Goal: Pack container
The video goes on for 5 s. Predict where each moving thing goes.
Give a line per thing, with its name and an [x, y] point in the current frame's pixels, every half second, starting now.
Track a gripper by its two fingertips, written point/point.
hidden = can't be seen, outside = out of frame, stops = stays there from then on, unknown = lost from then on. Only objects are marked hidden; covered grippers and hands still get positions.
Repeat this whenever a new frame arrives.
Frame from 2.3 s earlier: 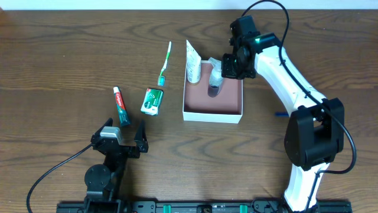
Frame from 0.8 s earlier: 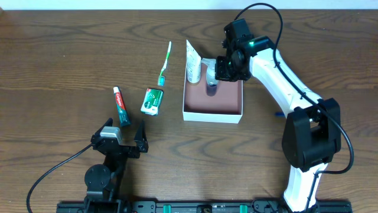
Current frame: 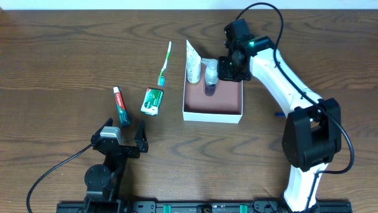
robot's right gripper: [224, 76]/[228, 77] [250, 60]/[272, 66] [284, 65]/[315, 76] [291, 71]/[323, 82] [282, 82]/[302, 105] [294, 87]/[305, 114] [294, 95]/[298, 122] [292, 97]/[296, 124] [292, 97]/[296, 124] [294, 96]/[299, 123] [293, 106]/[297, 131]

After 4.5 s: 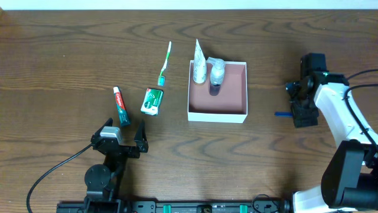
robot's right gripper: [294, 96]/[299, 123] [293, 106]/[297, 131] [295, 107]/[299, 132] [294, 105]/[297, 131] [291, 105]/[295, 130] [289, 107]/[292, 132] [288, 108]/[292, 132] [288, 107]/[292, 132] [288, 106]/[292, 130] stops

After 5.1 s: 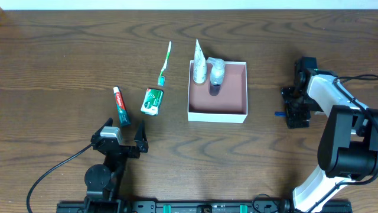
blue razor: [293, 114] [293, 114] [293, 116] [291, 104] [289, 85] [244, 69] [224, 74] [211, 82] [212, 89] [209, 100] [210, 104]
robot's right gripper: [288, 104]/[292, 128] [289, 110]/[291, 123] [289, 116]/[290, 118] [290, 116]/[290, 117] [282, 85]/[283, 86] [241, 73]/[242, 73] [223, 79]/[224, 79] [211, 85]/[212, 85] [207, 94]/[208, 95] [203, 100]/[204, 101] [199, 97]/[208, 103]

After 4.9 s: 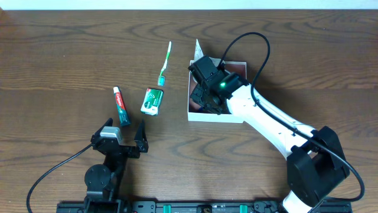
robot's left gripper: [112, 119]/[142, 121] [112, 119]/[142, 121] [112, 119]/[142, 121] [112, 119]/[142, 121] [112, 119]/[142, 121] [112, 119]/[142, 121] [119, 122]/[148, 126] [113, 115]/[145, 121] [122, 119]/[151, 117] [119, 105]/[147, 103] [122, 100]/[150, 101]
robot's right gripper: [199, 97]/[207, 103] [201, 97]/[213, 104] [239, 77]/[266, 95] [306, 81]/[326, 107] [300, 92]/[319, 114] [297, 93]/[316, 115] stops

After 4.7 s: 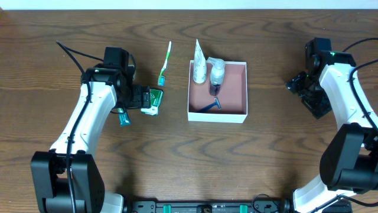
green soap pack: [152, 101] [152, 101] [152, 101] [148, 101] [148, 101] [148, 101] [149, 100] [150, 100] [150, 98] [167, 78] [209, 82]
robot's left gripper: [118, 103]/[146, 102] [124, 97]/[152, 98] [128, 101]/[154, 102] [132, 105]/[157, 106] [139, 99]/[164, 105] [140, 99]/[164, 105] [138, 99]/[161, 105] [143, 101]/[154, 104] [139, 94]/[151, 97] [163, 78]/[177, 83] [207, 79]/[219, 86]

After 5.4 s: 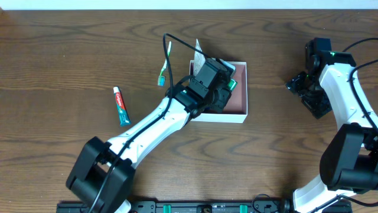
green soap pack: [224, 91] [224, 92] [229, 105] stops
robot's left gripper: [218, 88]/[228, 95] [216, 89]/[230, 97] [215, 86]/[233, 96] [202, 78]/[229, 93] [118, 91]/[152, 87] [94, 107]/[121, 96] [107, 108]/[133, 99] stops

